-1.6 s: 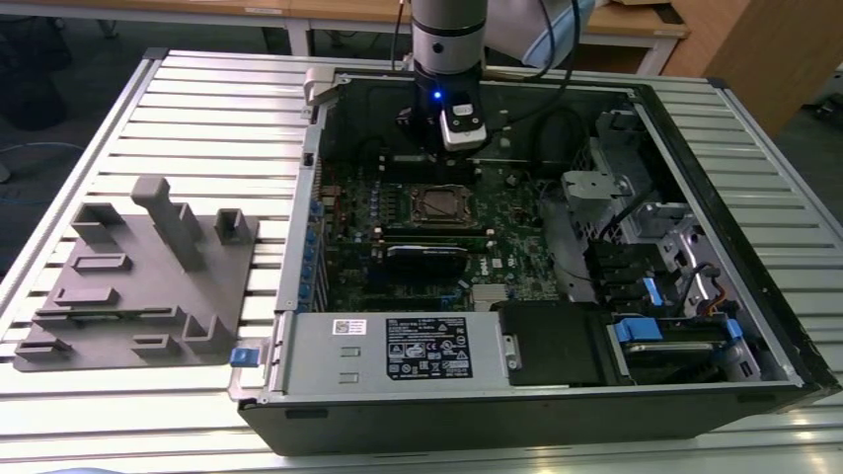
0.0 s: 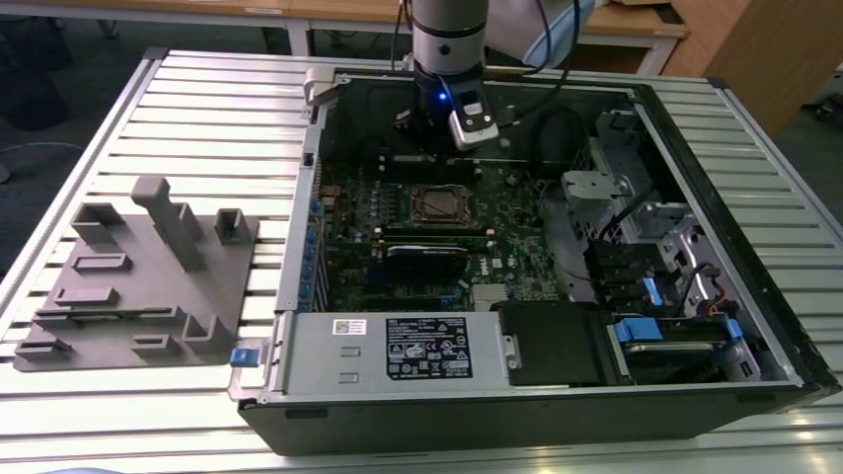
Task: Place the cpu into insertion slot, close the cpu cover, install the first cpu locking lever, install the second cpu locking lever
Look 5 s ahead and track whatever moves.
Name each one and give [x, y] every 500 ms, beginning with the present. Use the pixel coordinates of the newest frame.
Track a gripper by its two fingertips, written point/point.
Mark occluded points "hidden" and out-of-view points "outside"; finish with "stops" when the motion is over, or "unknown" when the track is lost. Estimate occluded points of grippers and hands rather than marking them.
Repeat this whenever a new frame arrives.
gripper: [441, 177]/[441, 177] [441, 178]/[441, 178] [441, 181]/[441, 181] [442, 186]/[441, 186] [442, 191]/[442, 191] [442, 196]/[442, 196] [442, 198]/[442, 198] [442, 198]/[442, 198] [443, 197]/[442, 197] [443, 194]/[443, 194] [444, 190]/[443, 190]

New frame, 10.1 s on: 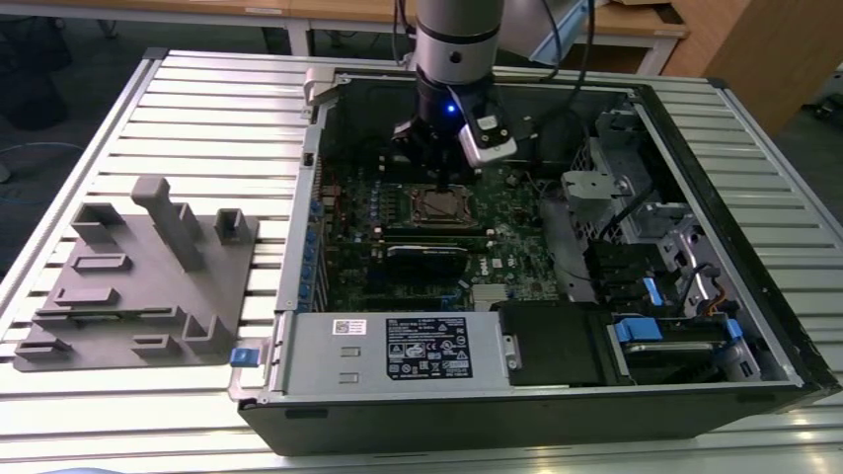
gripper: [443, 194]/[443, 194] [444, 199]/[443, 199] [444, 205]/[444, 205] [444, 209]/[444, 209] stops

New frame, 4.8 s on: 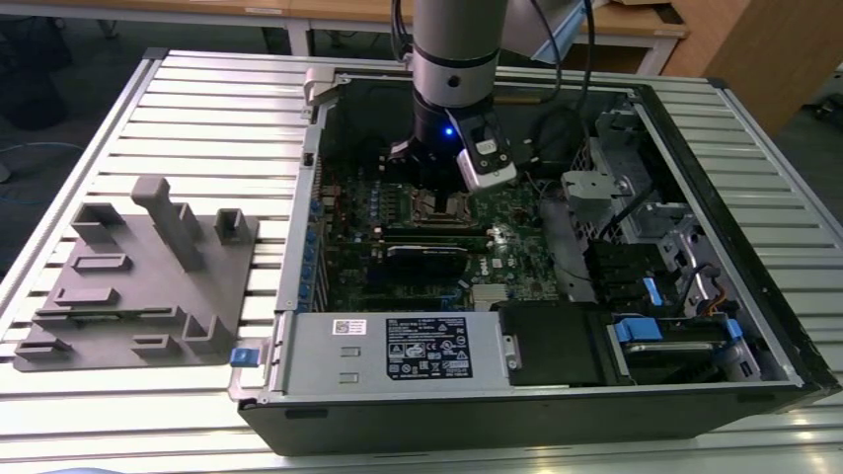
gripper: [441, 212]/[441, 212] [441, 213]/[441, 213] [441, 213]/[441, 213] [441, 214]/[441, 214] [440, 216]/[440, 215] [440, 216]/[440, 216] [440, 216]/[440, 216] [435, 216]/[435, 216] [430, 218]/[430, 218] [425, 219]/[424, 219] [423, 221]/[423, 221]

